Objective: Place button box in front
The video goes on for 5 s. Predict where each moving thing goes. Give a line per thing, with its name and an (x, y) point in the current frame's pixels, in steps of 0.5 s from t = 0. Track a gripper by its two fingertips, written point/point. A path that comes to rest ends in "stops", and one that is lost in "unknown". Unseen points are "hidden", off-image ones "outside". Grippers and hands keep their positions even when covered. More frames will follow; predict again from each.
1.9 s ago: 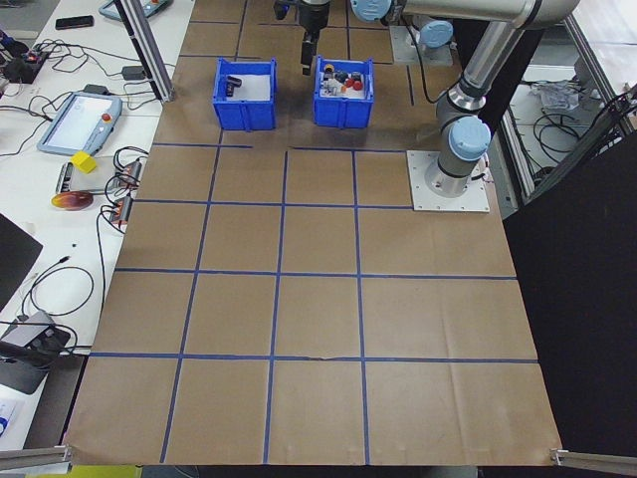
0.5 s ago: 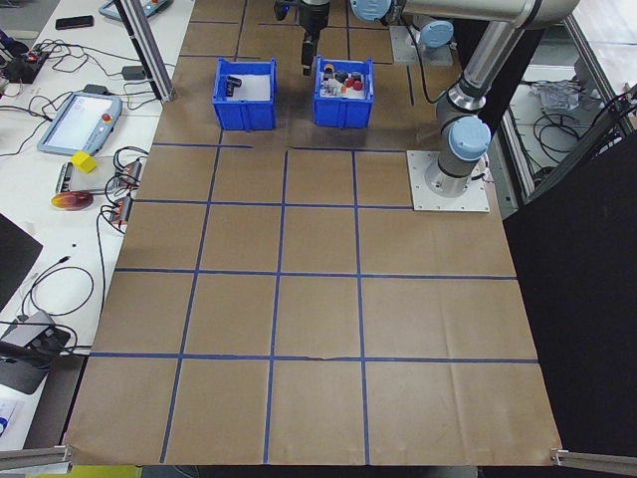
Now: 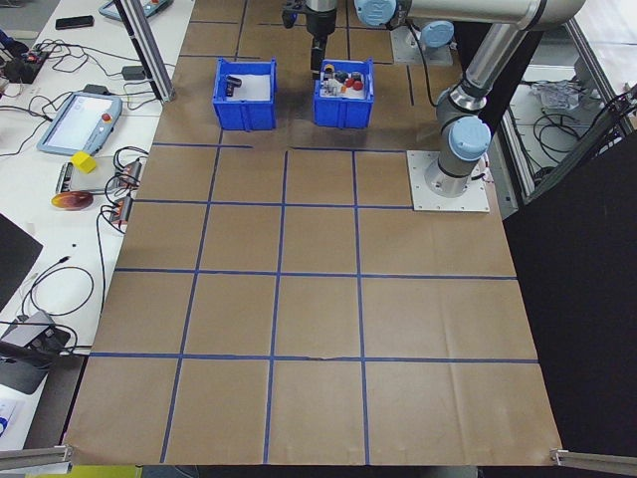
blue bin with push buttons: (343, 94) (343, 94) (343, 94) (343, 94) (343, 94) (344, 94) (346, 94) (348, 94) (343, 91) (329, 89) (295, 88)
blue bin with black cylinders: (245, 95) (245, 95) (245, 95) (245, 95) (245, 95) (245, 95) (245, 95) (245, 95) (234, 74) (229, 52) (242, 30)
robot's left gripper: (316, 80)/(320, 61) (348, 87)/(336, 69) (379, 84)/(355, 75) (392, 83)/(366, 82) (389, 82)/(365, 82) (381, 84)/(358, 83) (374, 91)/(362, 91) (372, 87)/(372, 87) (369, 83)/(369, 83) (354, 83)/(354, 83) (321, 84)/(321, 84)
robot's right gripper: outside outside (280, 12)/(262, 1) (273, 37)/(250, 30) (281, 64)/(256, 62) (283, 83)/(259, 83) (280, 94)/(267, 94) (270, 89)/(269, 89) (261, 77)/(260, 77) (250, 38)/(249, 38) (256, 4)/(255, 4)

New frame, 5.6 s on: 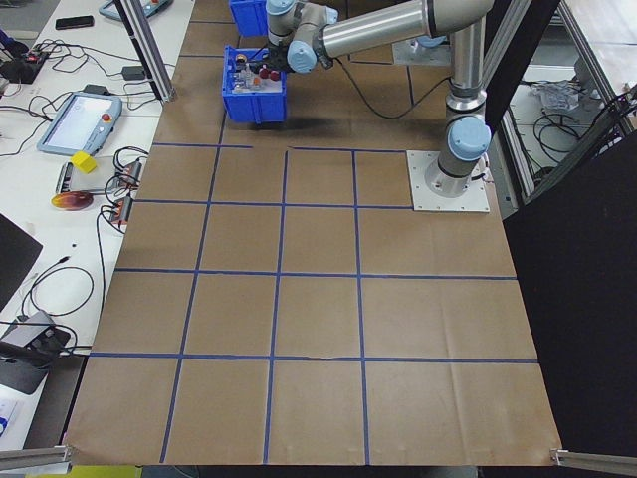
blue bin with black cylinders: (257, 5) (272, 4) (288, 4) (304, 3) (310, 14) (316, 24) (320, 36) (324, 49) (328, 62) (331, 71) (333, 76)
robot's left gripper: (282, 78)/(282, 78) (275, 81)/(275, 81) (275, 79)/(275, 79) (272, 80)/(271, 80) (278, 80)/(265, 79) (285, 77)/(262, 74) (297, 69)/(275, 60) (309, 61)/(299, 44) (310, 56)/(317, 39) (314, 62)/(321, 45) (313, 68)/(319, 50)
robot's right gripper: outside outside (319, 6)/(318, 6) (324, 8)/(323, 8) (332, 10)/(330, 10) (338, 14)/(337, 14) (344, 25)/(342, 25) (348, 39)/(347, 39) (351, 53)/(350, 53) (357, 63)/(352, 62) (367, 61)/(344, 60)

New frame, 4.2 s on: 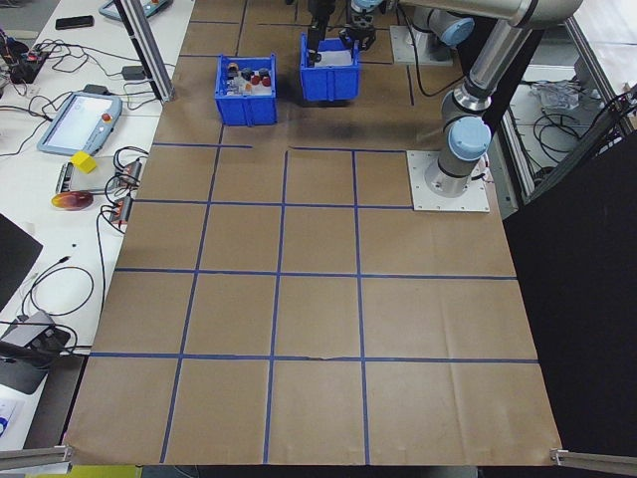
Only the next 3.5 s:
blue bin with black cylinders: (329, 68) (332, 73) (335, 78) stops
robot's left gripper: (313, 59)/(320, 42) (314, 65)/(320, 47) (314, 71)/(320, 53) stops
robot's right gripper: (354, 58)/(352, 58) (368, 62)/(345, 61) (365, 56)/(341, 54) (364, 31)/(340, 28) (343, 11)/(322, 3) outside outside outside

